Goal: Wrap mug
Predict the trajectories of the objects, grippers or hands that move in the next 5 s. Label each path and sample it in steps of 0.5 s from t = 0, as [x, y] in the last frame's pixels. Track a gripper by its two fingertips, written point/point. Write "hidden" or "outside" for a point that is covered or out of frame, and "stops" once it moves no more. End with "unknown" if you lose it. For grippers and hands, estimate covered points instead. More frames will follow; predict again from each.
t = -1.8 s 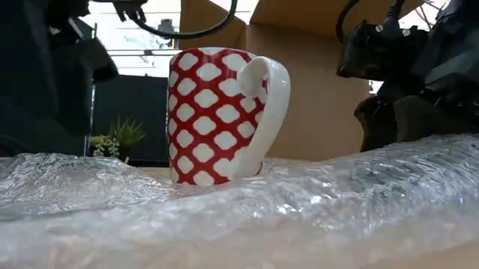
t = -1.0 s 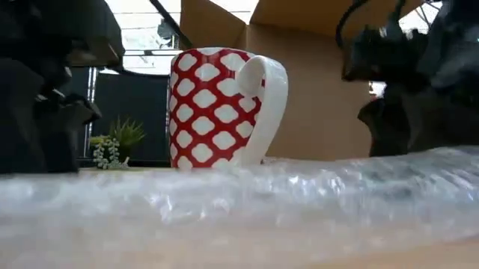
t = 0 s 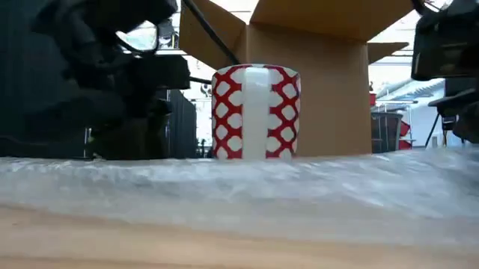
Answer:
left gripper: [138, 179]/[157, 176] [140, 171]/[156, 166] [142, 162]/[155, 155] [163, 176]/[179, 168] [138, 179]/[157, 176] [156, 176]/[171, 171] [159, 176]/[173, 172] [150, 181]/[165, 177] [154, 181]/[171, 176] [154, 181]/[173, 176] [138, 181]/[159, 177]
right gripper: [478, 172]/[475, 163] [468, 155]/[458, 146] [457, 138]/[442, 129] [350, 125]/[344, 120] [346, 176]/[333, 168] [346, 177]/[333, 170] [344, 178]/[331, 170] [340, 179]/[326, 170] [338, 179]/[322, 169] [335, 180]/[317, 169] [326, 182]/[310, 168]

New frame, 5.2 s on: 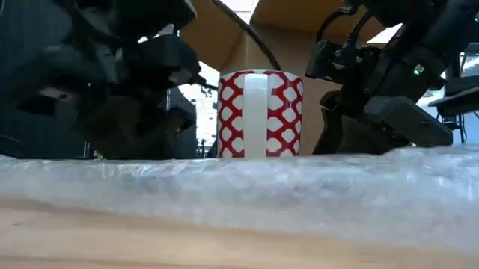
red and white patterned mug: [260, 129] [260, 129] [260, 129] [260, 129] [260, 129] [260, 129] [261, 129] [270, 129] [273, 129] [308, 129] [341, 128]
clear bubble wrap sheet: [253, 191] [255, 189] [256, 188] [256, 188] [246, 177] [239, 177] [237, 194] [240, 205] [242, 208] [248, 207] [252, 208]
left gripper: [131, 182]/[153, 177] [128, 126]/[142, 125] [121, 114]/[131, 115] [108, 170]/[121, 166] [102, 101]/[114, 98] [99, 51]/[110, 49] outside outside [67, 161]/[79, 155] [91, 172]/[101, 169] [101, 123]/[112, 122]
right gripper: [322, 183]/[307, 168] [323, 184]/[310, 169] [323, 185]/[311, 170] [322, 185]/[309, 170] [322, 184]/[310, 169] [322, 184]/[312, 169] [322, 185]/[314, 170] [347, 167]/[330, 158] [411, 168]/[392, 166] outside outside

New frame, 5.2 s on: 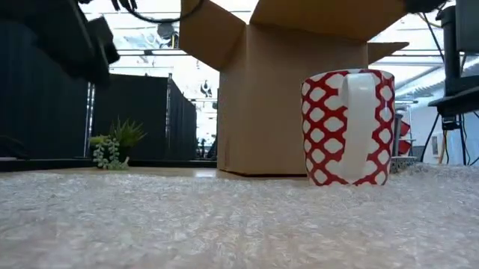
red and white patterned mug: [348, 128] [348, 128] [343, 81] [308, 93] [303, 110] [299, 123] stops
clear bubble wrap sheet: [253, 209] [253, 209] [253, 209] [253, 209] [253, 209] [253, 209] [253, 209] [253, 209] [253, 209] [253, 209] [258, 197]
left gripper: [97, 86]/[109, 84] [109, 77]/[118, 75] [126, 75]/[135, 72] [126, 75]/[135, 72] [125, 76]/[134, 72] [122, 78]/[131, 74] [111, 87]/[122, 83] [89, 105]/[100, 101] [48, 138]/[62, 133] [8, 171]/[23, 164] [72, 128]/[87, 125]
right gripper: outside [404, 109]/[367, 93] [370, 81]/[344, 60] [320, 90]/[303, 67] [322, 99]/[302, 78] [323, 106]/[301, 86] outside outside outside [475, 149]/[450, 140] [468, 147]/[446, 140]

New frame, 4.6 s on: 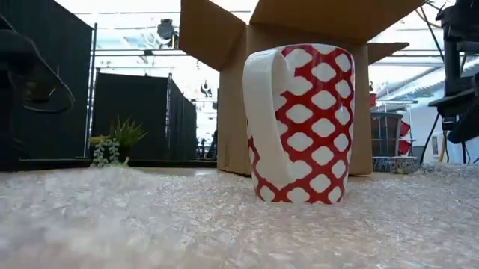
clear bubble wrap sheet: [253, 208] [259, 194] [254, 205] [253, 209] [253, 209] [253, 209] [253, 209] [247, 205] [245, 189] [279, 172] [251, 156]
left gripper: [0, 178]/[15, 170] [90, 116]/[105, 113] [118, 79]/[128, 75] [108, 108]/[120, 105] [21, 158]/[29, 150] [0, 187]/[9, 176] outside [4, 178]/[15, 173] [115, 68]/[127, 65] [222, 1]/[233, 1] [283, 8]/[294, 8]
right gripper: [475, 149]/[450, 140] [466, 146]/[445, 140] [435, 139]/[423, 133] [444, 161]/[422, 154] [453, 173]/[425, 163] [454, 173]/[424, 163] [449, 171]/[420, 161] [455, 168]/[421, 158] [433, 161]/[405, 153] [423, 140]/[396, 131] [421, 69]/[405, 47]

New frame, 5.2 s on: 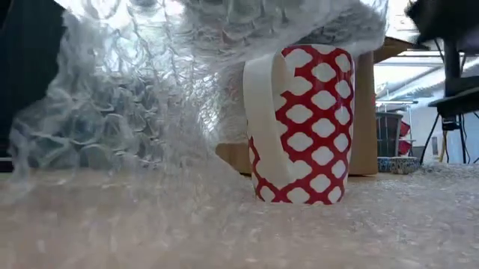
red and white patterned mug: [299, 123] [301, 123] [302, 123] [297, 122] [290, 122] [295, 121] [303, 122] [309, 122] stops
clear bubble wrap sheet: [239, 149] [235, 149] [231, 148] [237, 147] [255, 145] [263, 145] [267, 150] [274, 152] [272, 142] [299, 148] [305, 158]
left gripper: [307, 11]/[318, 11] [318, 8]/[330, 9] [330, 5]/[341, 7] [329, 10]/[341, 12] [317, 20]/[328, 22] [316, 31]/[326, 34] [305, 46]/[313, 50] [242, 32]/[250, 41] [228, 40]/[222, 53] [260, 60]/[245, 75] [281, 66]/[268, 81]
right gripper: [421, 41]/[409, 13] [409, 50]/[399, 30] [398, 59]/[389, 46] [379, 57]/[371, 47] [356, 31]/[346, 22] [355, 35]/[341, 25] [369, 84]/[348, 69] [371, 95]/[348, 78] [372, 99]/[348, 82] [373, 100]/[348, 83] [360, 104]/[337, 85]

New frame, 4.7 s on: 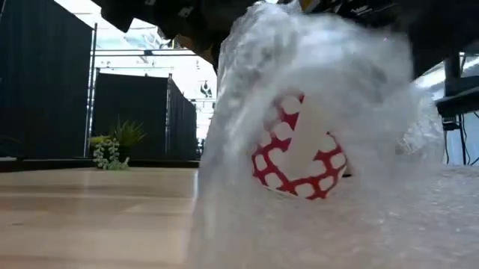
red and white patterned mug: [314, 120] [306, 121] [302, 119] [304, 119] [305, 120] [307, 123] [309, 122] [312, 122] [314, 123] [316, 125] [319, 126]
clear bubble wrap sheet: [318, 157] [297, 159] [296, 153] [291, 152] [300, 159] [320, 172] [323, 173] [325, 167] [328, 169] [325, 172] [317, 172]
left gripper: [277, 67]/[262, 82] [284, 65]/[271, 80] [284, 64]/[273, 75] [284, 64]/[273, 75] [286, 68]/[272, 81] [288, 72]/[265, 90] [281, 86]/[256, 105] [273, 107]/[257, 122] [275, 111]/[260, 126] [272, 98]/[256, 111] [269, 76]/[248, 90]
right gripper: [374, 101]/[348, 84] [351, 106]/[329, 85] [342, 85]/[322, 64] [341, 41]/[322, 26] [341, 57]/[322, 40] [346, 122]/[325, 95] [353, 129]/[329, 98] [341, 67]/[319, 63] [350, 77]/[325, 69] [352, 130]/[328, 104] [341, 155]/[323, 124]

